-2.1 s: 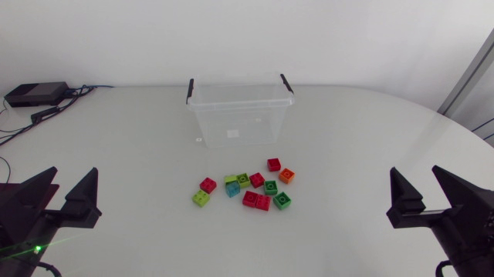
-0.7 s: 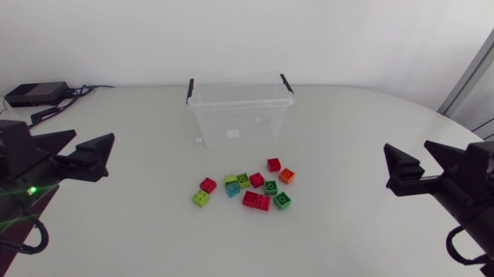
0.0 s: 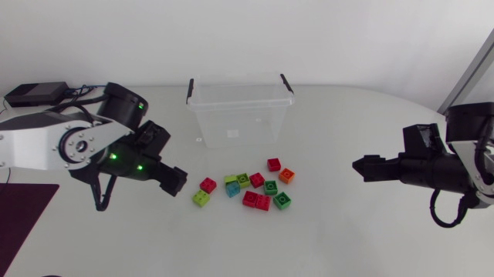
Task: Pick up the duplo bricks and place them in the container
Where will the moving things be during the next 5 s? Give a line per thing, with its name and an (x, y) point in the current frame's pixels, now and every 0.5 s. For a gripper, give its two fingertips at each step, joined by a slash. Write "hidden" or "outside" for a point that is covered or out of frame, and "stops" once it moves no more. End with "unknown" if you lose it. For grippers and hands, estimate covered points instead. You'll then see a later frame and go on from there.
lime green duplo brick: (201, 199) (201, 199) hidden (204, 194) (194, 158) (205, 122) (215, 85) (226, 109) (237, 132) stops
orange duplo brick: (286, 175) (286, 175) (286, 175) (286, 175) (286, 175) (288, 155) (290, 135) (278, 103) (266, 72) (254, 123) (253, 123)
red duplo brick: (208, 185) (208, 185) (208, 185) (208, 185) (208, 185) (208, 185) (208, 185) (208, 185) (208, 185) (208, 185) (208, 175)
robot's left gripper: (160, 169)/(186, 185) (181, 190)/(202, 208) (194, 198)/(206, 210) (202, 193)/(208, 200) (192, 162)/(199, 169) (193, 105)/(202, 110) (211, 89)/(220, 91) (203, 80)/(224, 86) (182, 104)/(208, 119) (192, 165)/(212, 184) (199, 179)/(215, 195)
robot's right gripper: (349, 167)/(379, 167) (329, 189)/(353, 176) (306, 190)/(327, 173) (285, 187)/(303, 170) (281, 185)/(293, 173) (286, 169)/(293, 163) (288, 144)/(296, 137) (276, 88)/(284, 82) (264, 80)/(272, 76) (258, 83)/(278, 73) (277, 99)/(305, 83)

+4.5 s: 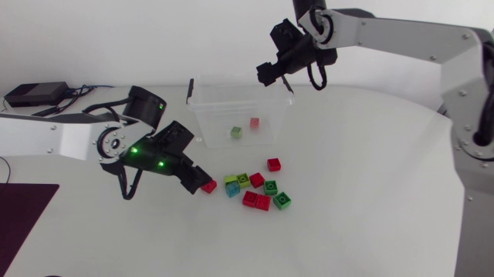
red duplo brick: (208, 185) (208, 175) (209, 164) (207, 143) (200, 87) (209, 70) (217, 82) (216, 121) (216, 129) stops
green duplo brick: (282, 201) (282, 201) (282, 201) (282, 201) (282, 200) (282, 193) (284, 155) (276, 86) hidden hidden (255, 119)
robot's left gripper: (192, 165)/(212, 184) (199, 179)/(215, 195) (206, 185)/(213, 191) (202, 146)/(210, 153) (195, 90)/(205, 96) (209, 79)/(219, 84) (206, 76)/(224, 83) (188, 89)/(214, 103) (205, 143)/(222, 165) (211, 164)/(224, 188) (217, 166)/(229, 190)
robot's right gripper: (258, 83)/(278, 73) (277, 99)/(305, 83) (290, 182)/(314, 162) (282, 205)/(302, 185) (277, 217)/(296, 197) (281, 206)/(290, 197) (286, 163)/(295, 156) (278, 86)/(288, 81) (259, 81)/(269, 77) (257, 75)/(283, 63) (273, 114)/(300, 100)

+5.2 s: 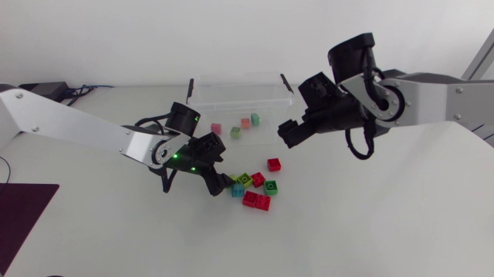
red duplo brick: (216, 129) (216, 129) (216, 129) (216, 129) (216, 129) (221, 122) (233, 125) stops
lime green duplo brick: (232, 181) (228, 171) (218, 142) (196, 84) (206, 78) (211, 138) (222, 135) stops
red duplo brick: (273, 165) hidden hidden (275, 165) hidden (279, 92) hidden hidden (266, 129) stops
robot's left gripper: (222, 163)/(234, 187) (230, 174)/(236, 188) (221, 142)/(224, 148) (201, 85)/(207, 91) (209, 79)/(216, 83) (204, 74)/(224, 86) (200, 106)/(222, 127) (224, 161)/(237, 191) (233, 176)/(242, 205) (236, 183)/(243, 209) (241, 197)/(243, 206)
robot's right gripper: (277, 135)/(303, 121) (274, 164)/(298, 148) (265, 168)/(287, 156) (267, 173)/(281, 165) (274, 156)/(283, 151) (276, 102)/(287, 98) (264, 78)/(274, 75) (253, 87)/(276, 79) (287, 117)/(316, 102) (298, 176)/(322, 158) (288, 192)/(309, 169)

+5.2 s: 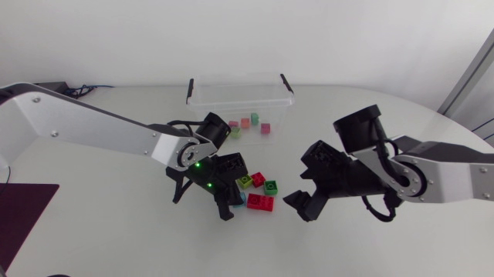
translucent blue duplo brick: (239, 200) (221, 164) (212, 110) (213, 74) (222, 103) (231, 139) (235, 140) (235, 140) hidden hidden hidden
red duplo brick: (266, 203) (266, 203) (266, 203) (267, 203) (278, 182) (286, 124) (275, 97) (258, 122) (245, 132) stops
robot's left gripper: (239, 200)/(241, 207) (221, 165)/(224, 172) (212, 109)/(216, 115) (213, 69)/(219, 74) (217, 83)/(224, 88) (202, 75)/(225, 92) (223, 133)/(237, 160) (233, 166)/(244, 193) (238, 164)/(249, 189) (241, 168)/(250, 189) (239, 175)/(247, 190)
robot's right gripper: (283, 205)/(301, 180) (268, 223)/(282, 195) (264, 224)/(274, 197) (265, 217)/(269, 203) (279, 203)/(283, 193) (287, 128)/(294, 120) (273, 88)/(281, 82) (258, 91)/(276, 80) (270, 108)/(295, 91) (289, 170)/(311, 148) (293, 180)/(314, 158)

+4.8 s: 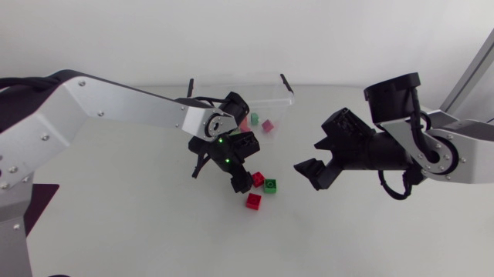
lime green duplo brick: (245, 179) (242, 168) (237, 147) (228, 92) (229, 115) (237, 132) (253, 136) (254, 136) hidden hidden hidden
green duplo brick: (270, 186) (270, 186) (270, 186) (271, 186) (281, 169) (285, 136) (277, 88) (260, 114) hidden hidden hidden
red duplo brick: (253, 201) (253, 201) (253, 201) (253, 201) (253, 201) (253, 201) (253, 201) (253, 201) (253, 201) (253, 200) (244, 174)
robot's left gripper: (239, 173)/(249, 192) (239, 182)/(244, 190) (230, 149)/(235, 158) (225, 97)/(232, 104) (225, 90)/(233, 95) (211, 89)/(234, 102) (225, 129)/(246, 150) (235, 167)/(254, 191) (240, 185)/(261, 203) (241, 200)/(260, 213) (243, 199)/(252, 205)
robot's right gripper: (293, 172)/(315, 150) (293, 189)/(311, 165) (275, 200)/(286, 175) (265, 197)/(272, 176) (274, 197)/(277, 188) (287, 141)/(292, 132) (274, 97)/(280, 91) (257, 97)/(272, 87) (277, 112)/(297, 98) (287, 135)/(308, 119) (302, 150)/(322, 134)

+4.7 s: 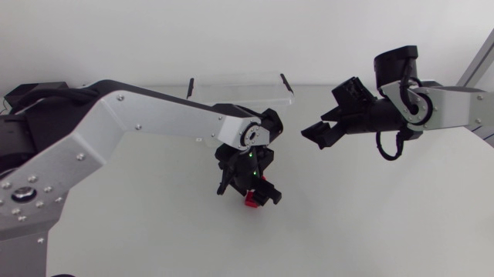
red duplo brick: (252, 199) (238, 157) (223, 115) (211, 82) hidden hidden (226, 127) stops
red duplo brick: (258, 179) (258, 179) (257, 179) (258, 177) (266, 165) (276, 130) (275, 83) (252, 89) (237, 133) stops
robot's left gripper: (243, 198)/(259, 209) (233, 195)/(242, 201) (215, 117)/(225, 121) (207, 84)/(217, 87) (211, 86)/(220, 89) (204, 86)/(226, 92) (170, 79)/(198, 86) (139, 76)/(173, 85) (101, 79)/(139, 90) (74, 89)/(118, 100) (49, 112)/(97, 122)
robot's right gripper: (299, 137)/(320, 121) (291, 163)/(310, 145) (262, 193)/(279, 171) (252, 188)/(269, 170) (255, 187)/(263, 179) (281, 145)/(289, 138) (275, 81)/(285, 75) (252, 86)/(262, 79) (255, 83)/(280, 69) (308, 72)/(344, 57) (363, 99)/(408, 84)

